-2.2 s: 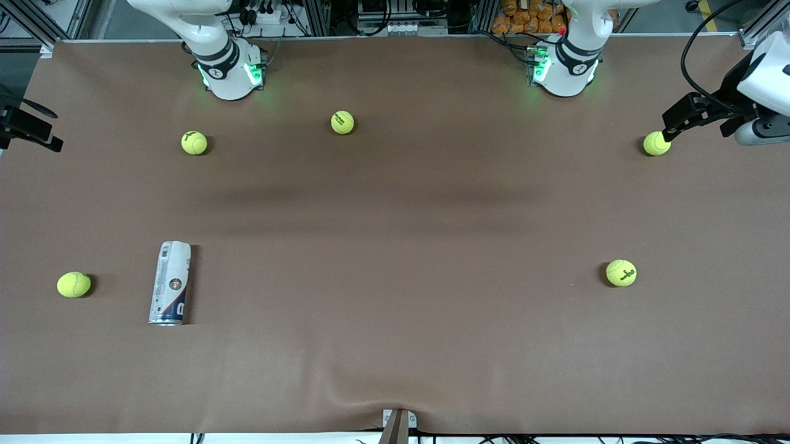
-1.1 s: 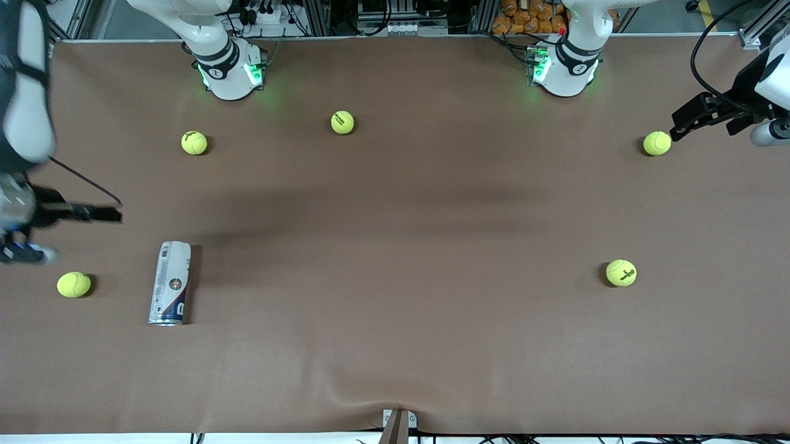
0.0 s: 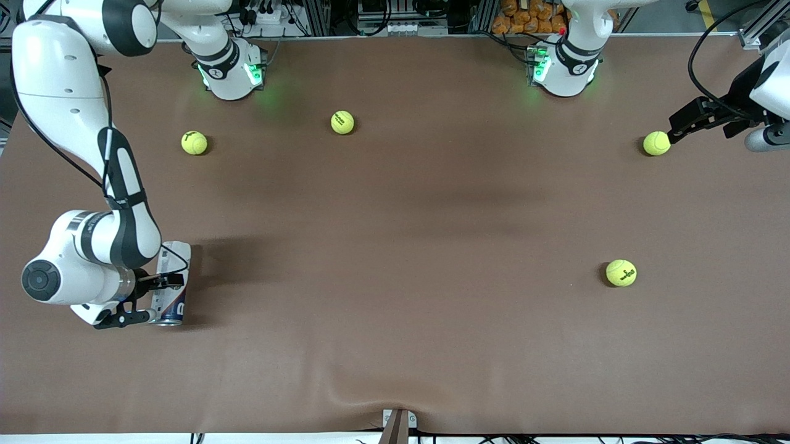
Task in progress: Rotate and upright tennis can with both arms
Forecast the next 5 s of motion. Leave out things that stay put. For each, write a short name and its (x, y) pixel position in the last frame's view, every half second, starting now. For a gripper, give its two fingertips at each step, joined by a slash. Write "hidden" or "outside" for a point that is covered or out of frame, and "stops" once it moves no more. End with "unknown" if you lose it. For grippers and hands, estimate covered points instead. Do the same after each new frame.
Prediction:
white and blue tennis ball can: (170, 284) (170, 284) (172, 285) (195, 288) (267, 290) (326, 282) (353, 269) (353, 268) (351, 276) (350, 280) (351, 273)
robot's left gripper: (672, 140)/(723, 134) (670, 141)/(721, 135) (666, 144)/(717, 139) (665, 144)/(716, 139) (663, 146)/(714, 140) (661, 147)/(711, 142) (660, 148)/(710, 142) (658, 147)/(708, 141) (657, 146)/(707, 141) (624, 166)/(669, 164) (546, 221)/(582, 223)
robot's right gripper: (147, 287)/(180, 282) (156, 283)/(187, 278) (163, 280)/(190, 274) (174, 292)/(197, 281) (241, 304)/(258, 279) (323, 292)/(332, 264) (342, 285)/(349, 257) (349, 280)/(355, 250) (345, 272)/(351, 239) (317, 260)/(331, 226) (233, 253)/(267, 227)

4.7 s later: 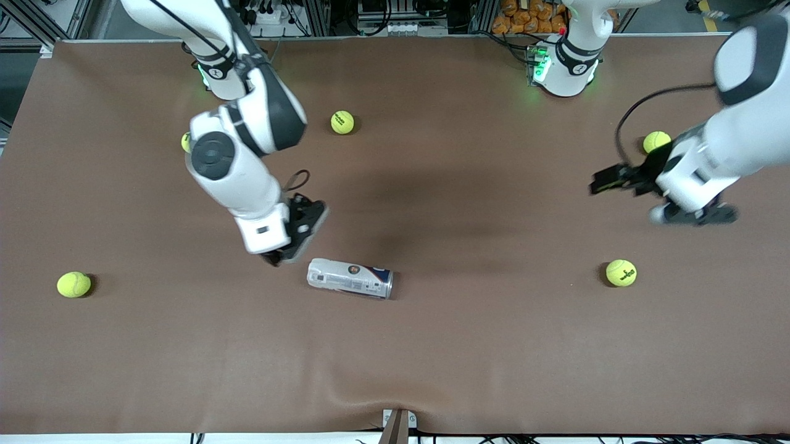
white and blue tennis ball can: (351, 279) (352, 269) (353, 262) (353, 264) (351, 271) (350, 273) (349, 271) (344, 270) (339, 268) (344, 271) (357, 272)
robot's left gripper: (593, 190)/(634, 191) (512, 234)/(545, 236) (442, 271)/(472, 273) (402, 282)/(428, 282) (379, 277)/(404, 275) (369, 278)/(389, 276) (367, 277)/(381, 275) (364, 275)/(377, 272) (356, 266)/(367, 263) (358, 267)/(360, 267) (370, 274)/(371, 273)
robot's right gripper: (291, 258)/(312, 225) (185, 247)/(225, 226) (53, 198)/(100, 186) (27, 151)/(75, 149) (14, 136)/(63, 139) stops

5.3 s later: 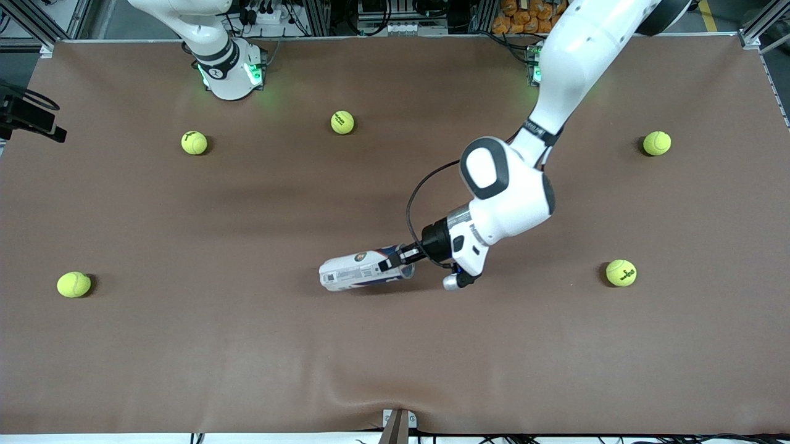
white and blue tennis ball can: (365, 269) (374, 253) (380, 228) (386, 203) (393, 193) (402, 194) stops
robot's left gripper: (380, 269)/(382, 268) (386, 256)/(387, 255) (386, 231)/(388, 230) (376, 197)/(378, 196) (384, 183)/(386, 183) (384, 186)/(388, 186) (366, 188)/(395, 183) (397, 187)/(438, 175) (486, 189)/(531, 172) (591, 183)/(645, 175) (650, 162)/(702, 159)

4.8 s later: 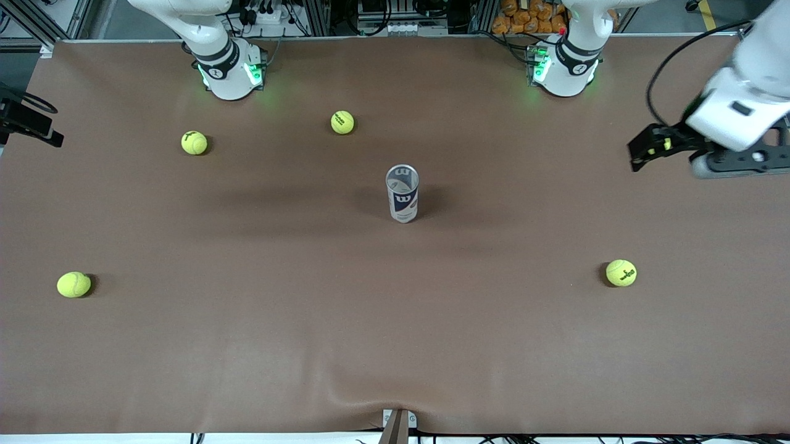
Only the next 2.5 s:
robot's left gripper: (637, 167)/(690, 163) (651, 152)/(703, 150) (667, 146)/(721, 144) (672, 147)/(726, 143) stops

